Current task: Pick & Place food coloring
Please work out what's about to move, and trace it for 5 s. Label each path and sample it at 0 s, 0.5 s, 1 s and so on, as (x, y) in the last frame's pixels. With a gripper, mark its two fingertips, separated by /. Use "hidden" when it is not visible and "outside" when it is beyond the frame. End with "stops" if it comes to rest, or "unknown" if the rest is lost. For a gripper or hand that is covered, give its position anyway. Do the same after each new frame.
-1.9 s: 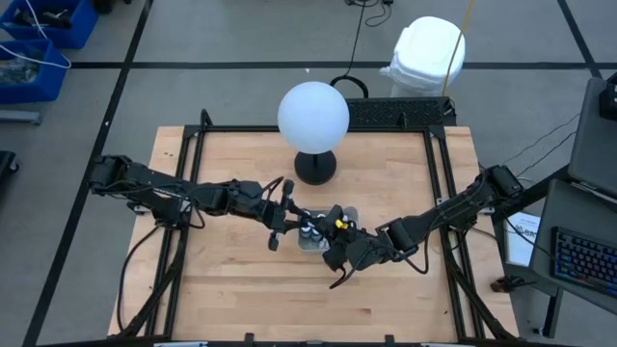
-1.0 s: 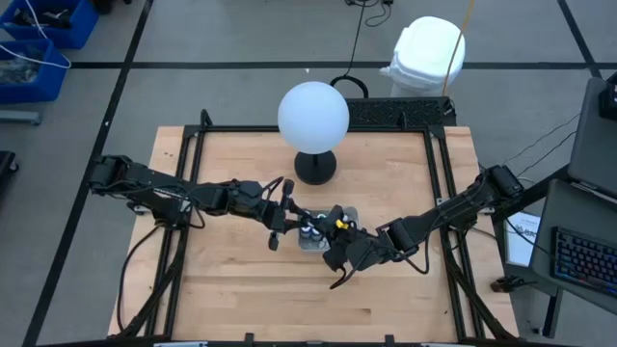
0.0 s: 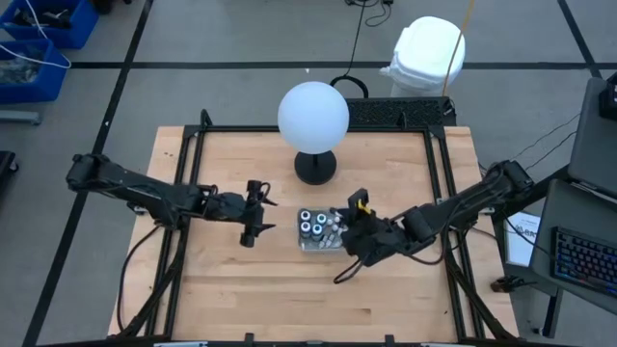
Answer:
robot's left gripper: (280, 206)/(277, 225) (273, 203)/(273, 204) (270, 184)/(270, 186) (270, 183)/(270, 184) (270, 183)/(270, 183) (271, 183)/(271, 183) (271, 182)/(271, 184) (271, 182)/(271, 184) (272, 185)/(272, 187) (276, 184)/(276, 185) (232, 186)/(232, 187)
robot's right gripper: (338, 213)/(337, 210) (349, 212)/(348, 209) (350, 211)/(349, 207) (347, 225)/(346, 222) (352, 232)/(351, 229) (352, 227)/(351, 224) (352, 231)/(351, 228) (353, 234)/(353, 232) (355, 236)/(353, 230) (359, 225)/(357, 218) (377, 197)/(377, 197)

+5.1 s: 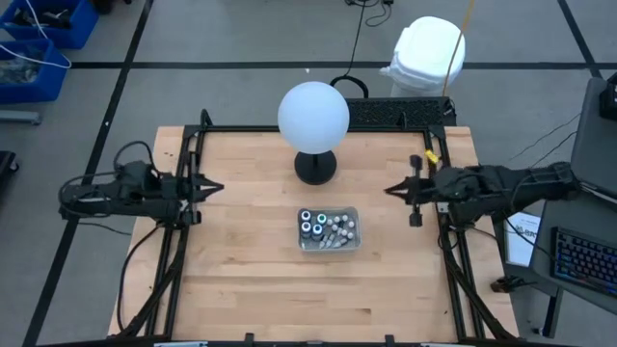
robot's left gripper: (227, 186)/(227, 186) (239, 181)/(239, 181) (230, 176)/(230, 176) (234, 180)/(234, 180) (241, 189)/(241, 189) (242, 198)/(242, 198) (242, 199)/(242, 199) (244, 200)/(244, 200) (244, 199)/(244, 199) stops
robot's right gripper: (383, 192)/(383, 191) (389, 187)/(389, 187) (395, 186)/(395, 186) (391, 196)/(391, 196) (387, 194)/(387, 194) (387, 205)/(387, 205) (390, 218)/(390, 218) (386, 210)/(386, 210) (386, 200)/(386, 200) stops

